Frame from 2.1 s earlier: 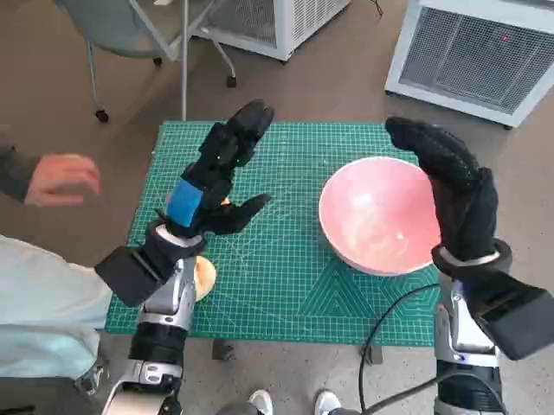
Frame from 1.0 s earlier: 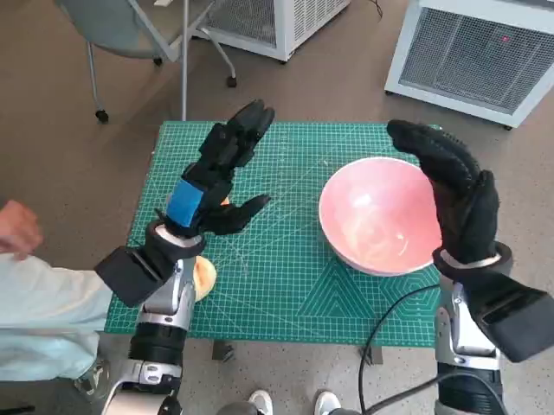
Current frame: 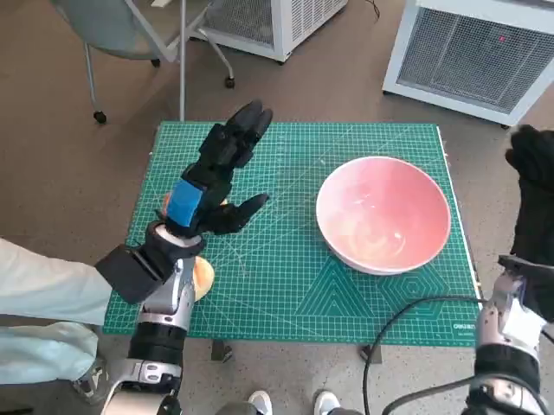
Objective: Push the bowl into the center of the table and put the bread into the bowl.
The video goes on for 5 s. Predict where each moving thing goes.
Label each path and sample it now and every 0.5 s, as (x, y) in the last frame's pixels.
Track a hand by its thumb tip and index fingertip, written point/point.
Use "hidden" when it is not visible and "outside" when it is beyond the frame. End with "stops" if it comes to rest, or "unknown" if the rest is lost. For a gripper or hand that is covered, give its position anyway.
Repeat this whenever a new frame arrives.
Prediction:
pink bowl: (385, 215) (385, 215) (377, 212) (366, 209) (345, 209) (322, 207) (311, 207) stops
left robot hand: (267, 195)/(270, 112) (265, 195)/(267, 112) (261, 195)/(263, 111) (255, 196)/(257, 110) (247, 199)/(246, 113) (239, 200)/(236, 114) (237, 201)/(232, 116) (239, 202)/(233, 117) (246, 198)/(240, 115) (252, 195)/(248, 108) (252, 195)/(252, 105)
right robot hand: (552, 169)/(523, 130) (552, 186)/(528, 154) (524, 178)/(490, 154) (496, 170)/(455, 154) (474, 166)/(432, 150) (450, 157)/(409, 143) (440, 149)/(399, 136) (468, 134)/(418, 117) (498, 142)/(419, 102) (502, 190)/(409, 132) (500, 200)/(406, 136)

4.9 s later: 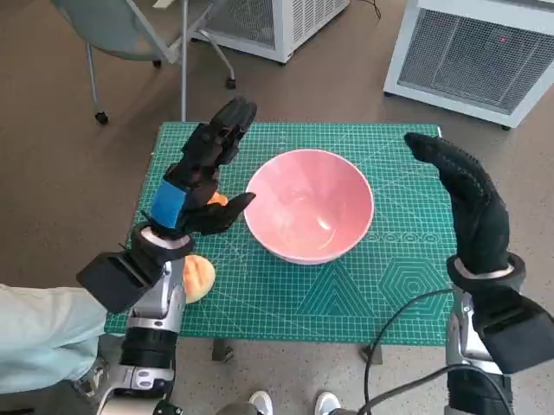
long ridged bread: (197, 210) (197, 210) (197, 210) (197, 210) (197, 210) (197, 210) (199, 207) (205, 188) (223, 154) (279, 171) (313, 191)
left robot hand: (254, 195)/(255, 105) (244, 198)/(242, 105) (231, 204)/(232, 117) (217, 210)/(223, 137) (203, 216)/(215, 156) (200, 231)/(211, 180) (198, 225)/(212, 180) (201, 207)/(218, 158) (214, 176)/(246, 131) (268, 189)/(306, 145) (299, 204)/(339, 167)
right robot hand: (500, 201)/(407, 137) (498, 199)/(404, 136) (493, 195)/(400, 135) (486, 188)/(396, 134) (479, 181)/(392, 133) (482, 182)/(394, 133) (483, 182)/(395, 134) (485, 182)/(395, 134) (484, 181)/(394, 133) (478, 184)/(388, 138) (477, 188)/(388, 142)

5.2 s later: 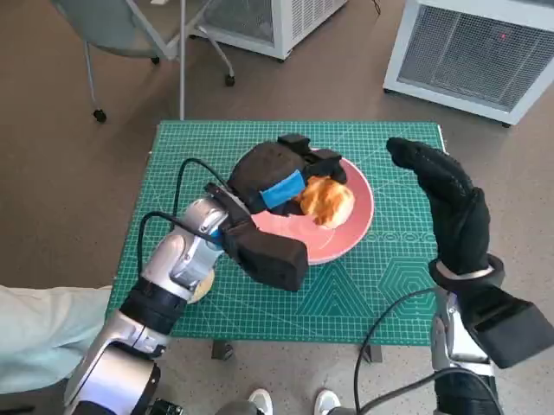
long ridged bread: (319, 200) (315, 209) (308, 219) (299, 226) stops
round bread bun: (190, 279) (190, 279) (190, 279) (190, 279) (190, 279) (190, 279) (190, 279) (190, 279) (189, 278) (188, 268) (199, 237)
left robot hand: (306, 211)/(345, 177) (301, 221)/(340, 185) (288, 225)/(337, 170) (247, 234)/(296, 153) (172, 250)/(216, 161) (159, 290)/(212, 207) (168, 307)/(220, 228) (184, 306)/(226, 245) (188, 301)/(223, 259) (187, 291)/(218, 256) (200, 262)/(229, 224)

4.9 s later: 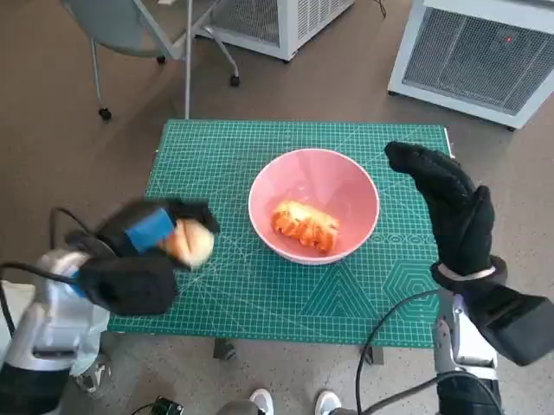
round bread bun: (186, 242) (249, 217) (312, 192) (331, 185) (320, 190) (312, 193) (307, 193) stops
left robot hand: (189, 267)/(216, 229) (247, 241)/(281, 204) (306, 215)/(345, 179) (329, 209)/(371, 163) (329, 216)/(372, 155) (321, 213)/(360, 131) (299, 190)/(318, 82) (268, 167)/(271, 44) (259, 167)/(267, 48) (261, 167)/(271, 52) (263, 164)/(272, 53)
right robot hand: (484, 187)/(387, 148) (482, 190)/(386, 150) (481, 193)/(385, 153) (483, 194)/(388, 153) (488, 193)/(391, 151) (494, 191)/(396, 147) (507, 183)/(404, 137) (527, 162)/(415, 112) (530, 145)/(416, 92) (529, 140)/(416, 86) (526, 140)/(413, 86)

